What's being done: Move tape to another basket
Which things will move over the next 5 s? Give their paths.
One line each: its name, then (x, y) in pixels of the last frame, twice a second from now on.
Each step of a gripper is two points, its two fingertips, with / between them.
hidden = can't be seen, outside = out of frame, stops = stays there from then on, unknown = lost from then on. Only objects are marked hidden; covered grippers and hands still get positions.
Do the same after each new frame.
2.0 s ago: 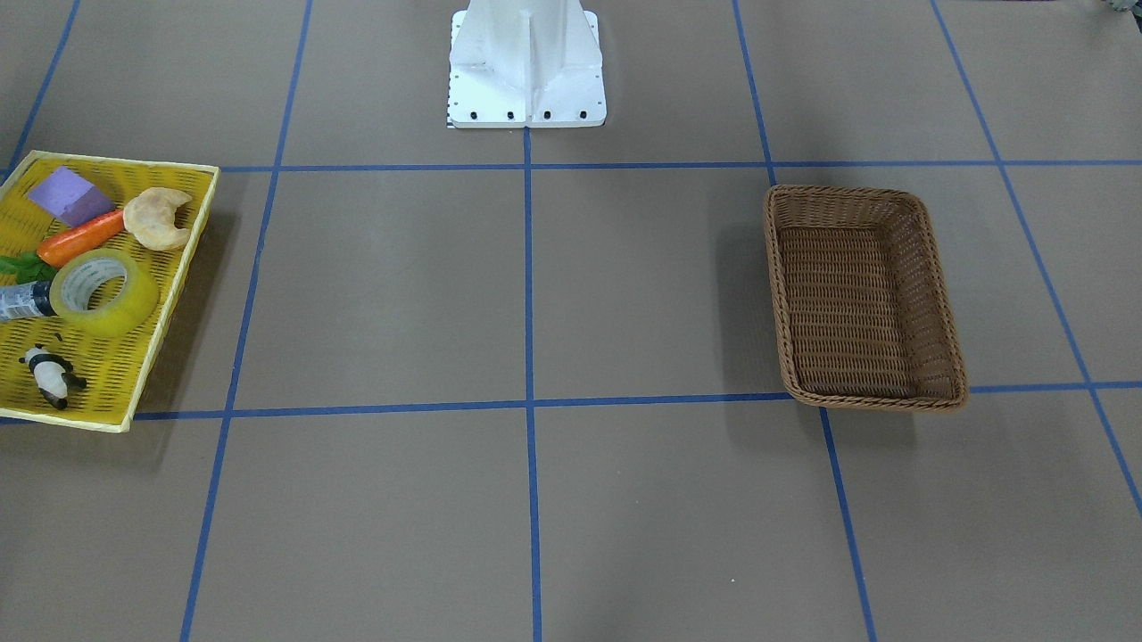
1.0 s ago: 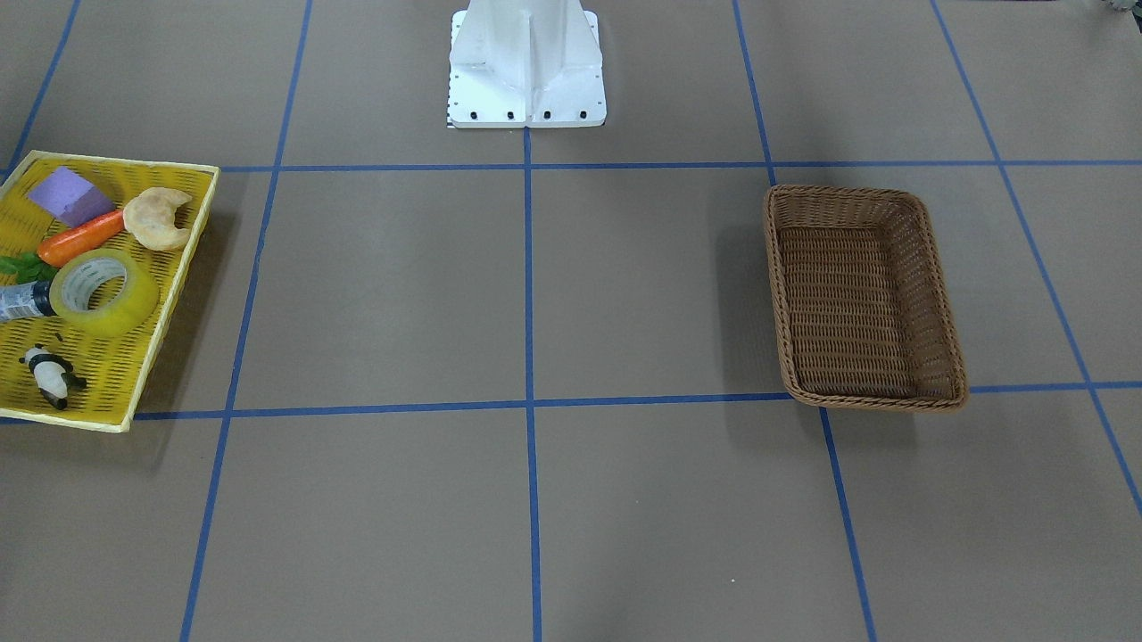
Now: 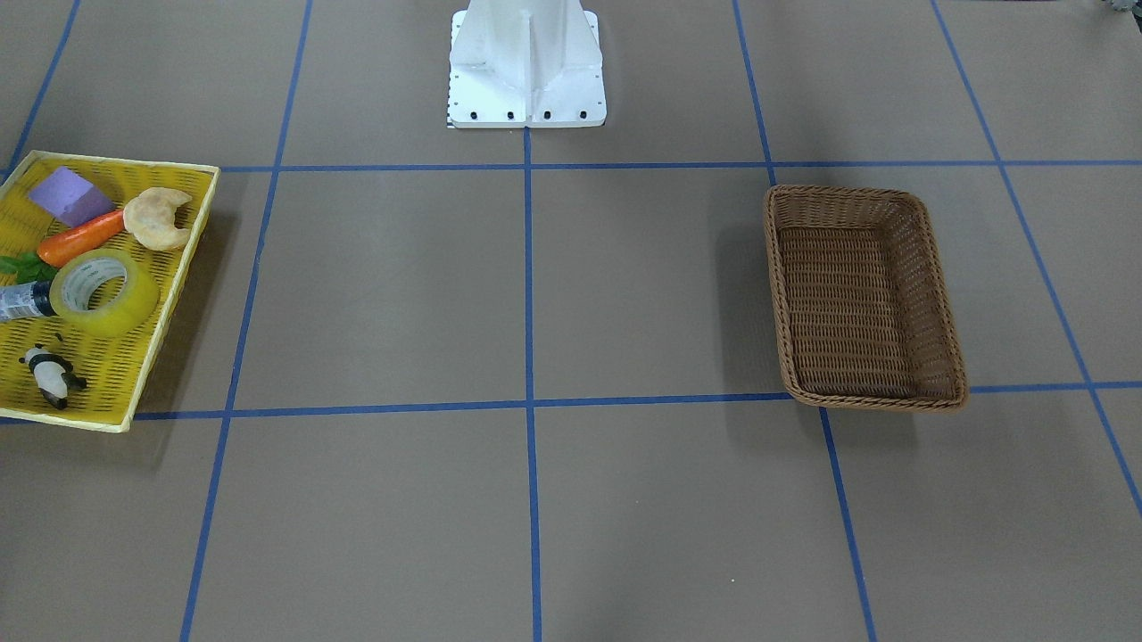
robot's right gripper: outside outside (48, 271)/outside (91, 273)/(26, 317) (99, 281)/(39, 329) (102, 298)/(52, 343) (93, 307)/(59, 339) (88, 303)/(53, 335) (85, 305)/(55, 332) (80, 312)/(68, 322) (73, 299)/(62, 311)

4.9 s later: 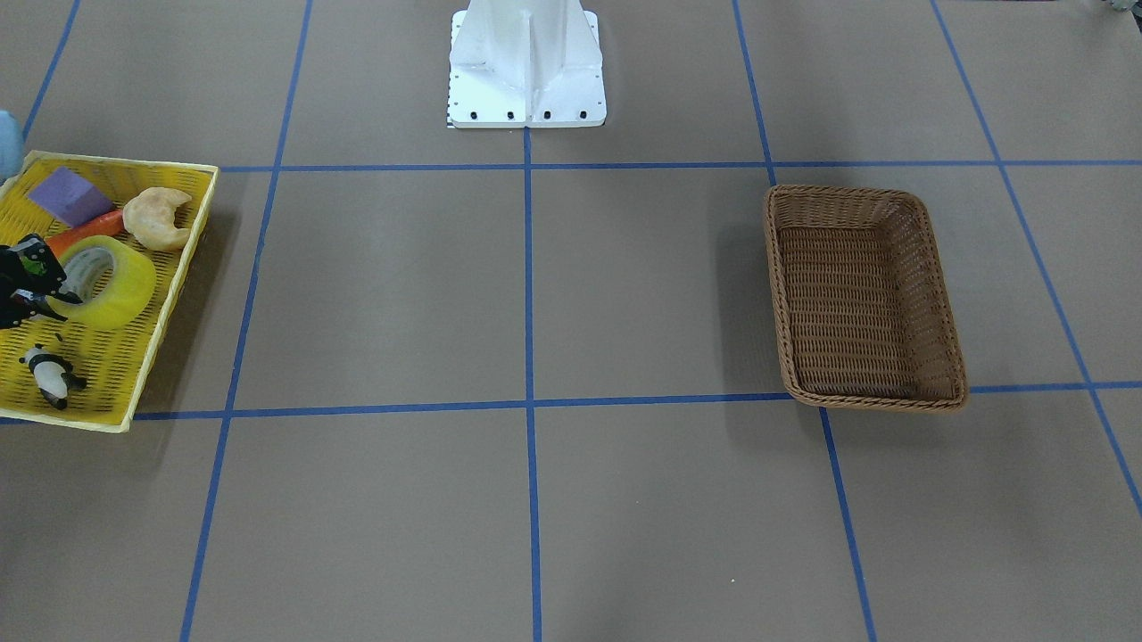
yellow tape roll: (102, 284) (123, 287) (144, 291) (171, 289) (253, 242) (347, 176) (464, 79) (515, 28) (526, 7) stops
robot's left gripper: outside outside outside outside outside (1013, 304)/(1020, 306) (853, 216)/(839, 217) (742, 130)/(717, 110) (681, 71)/(679, 32) (683, 32)/outside (655, 2)/outside
robot's right gripper: (78, 301)/(67, 313) (71, 294)/(58, 305) (106, 303)/(92, 312) (138, 304)/(124, 311) (229, 272)/(221, 279) (330, 196)/(324, 205) (460, 96)/(452, 107) (504, 23)/(499, 38) (512, 5)/(507, 20) outside/(507, 15) outside/(507, 3)

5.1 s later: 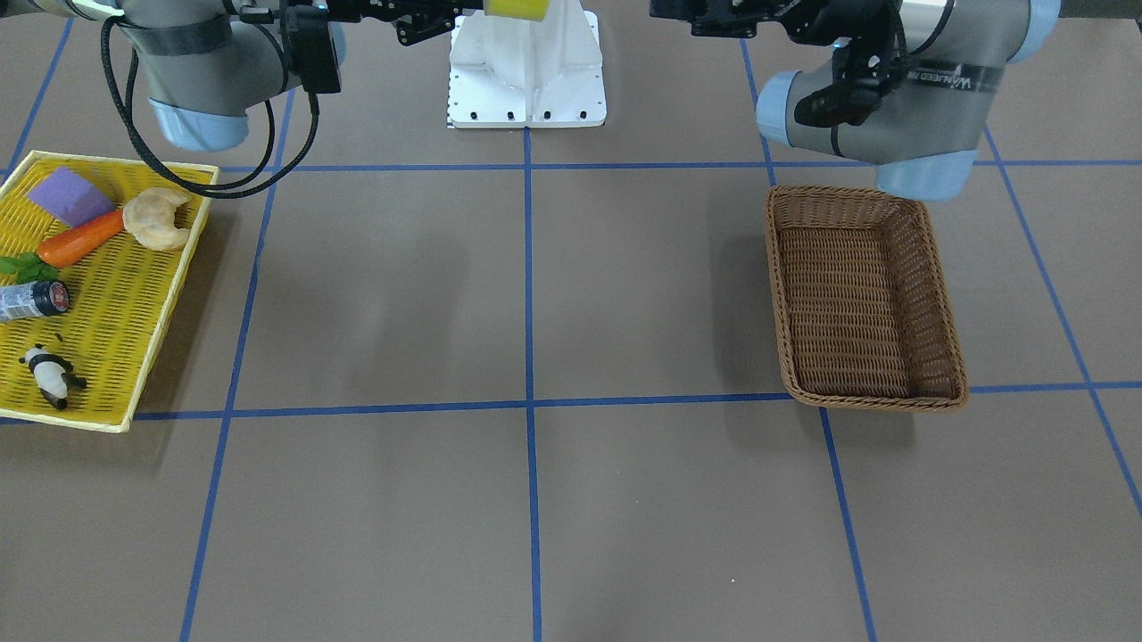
yellow tape roll: (517, 2) (521, 4) (530, 6) (537, 7) stops
robot's right gripper: outside/(507, 3) (512, 2)/(510, 19) (518, 10)/(516, 26) (531, 8)/(528, 24) (534, 13)/(532, 28) (538, 14)/(535, 28) (540, 13)/(538, 27) (540, 12)/(538, 26) (539, 12)/(536, 26) (537, 7)/(533, 31) outside/(521, 45)

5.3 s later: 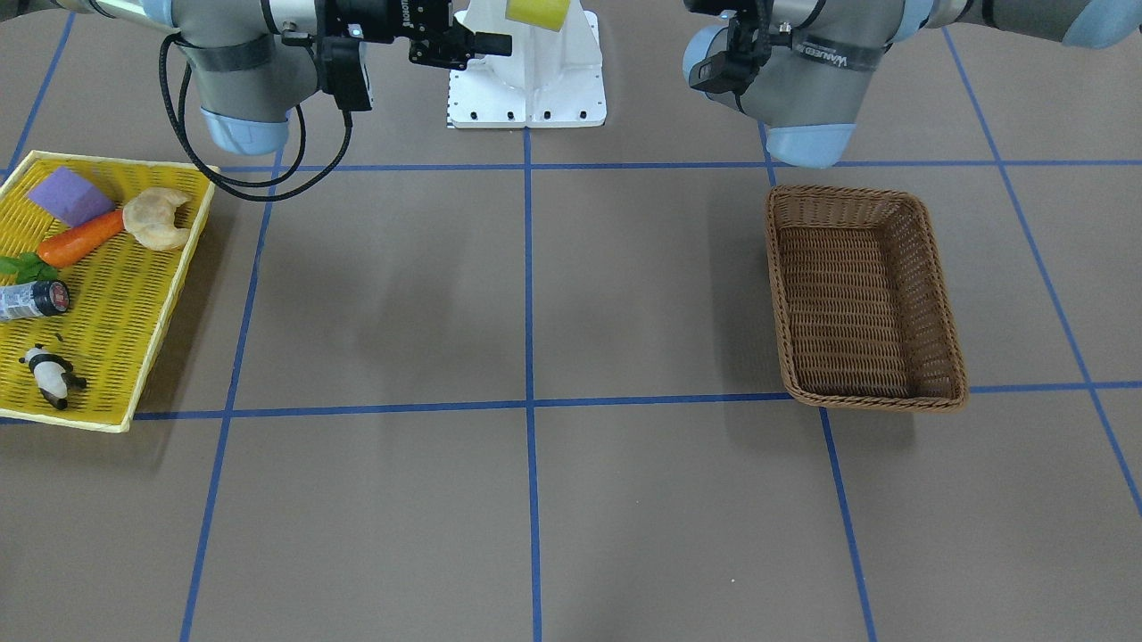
yellow tape roll: (539, 4) (588, 36) (636, 68) (723, 129) (868, 232) (983, 291) (1004, 309) (940, 289) (910, 287) (881, 287) (865, 290)
robot's left gripper: outside outside outside (703, 101)/(700, 81) (838, 207)/(829, 191) (975, 288)/(960, 279) (992, 311)/(976, 307) (906, 280)/(890, 279) (862, 271)/(847, 271) (862, 282)/(847, 282) (867, 280)/(829, 283)
robot's right gripper: outside/(515, 48) (476, 6)/(468, 71) (397, 68)/(388, 142) (262, 199)/(235, 266) (136, 345)/(71, 382) (37, 406)/outside (49, 372)/outside (66, 324)/outside (6, 289)/outside outside outside

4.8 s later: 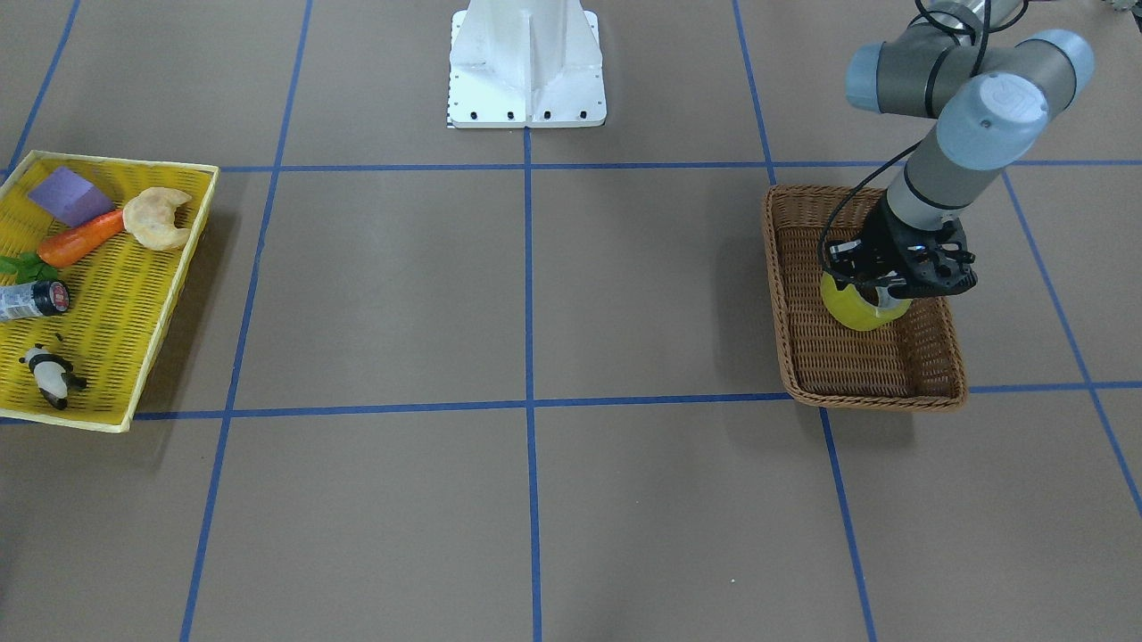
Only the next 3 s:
robot's left gripper: (863, 282)/(839, 284) (881, 280)/(820, 283) (957, 300)/(887, 300) outside/(1085, 296) outside outside outside

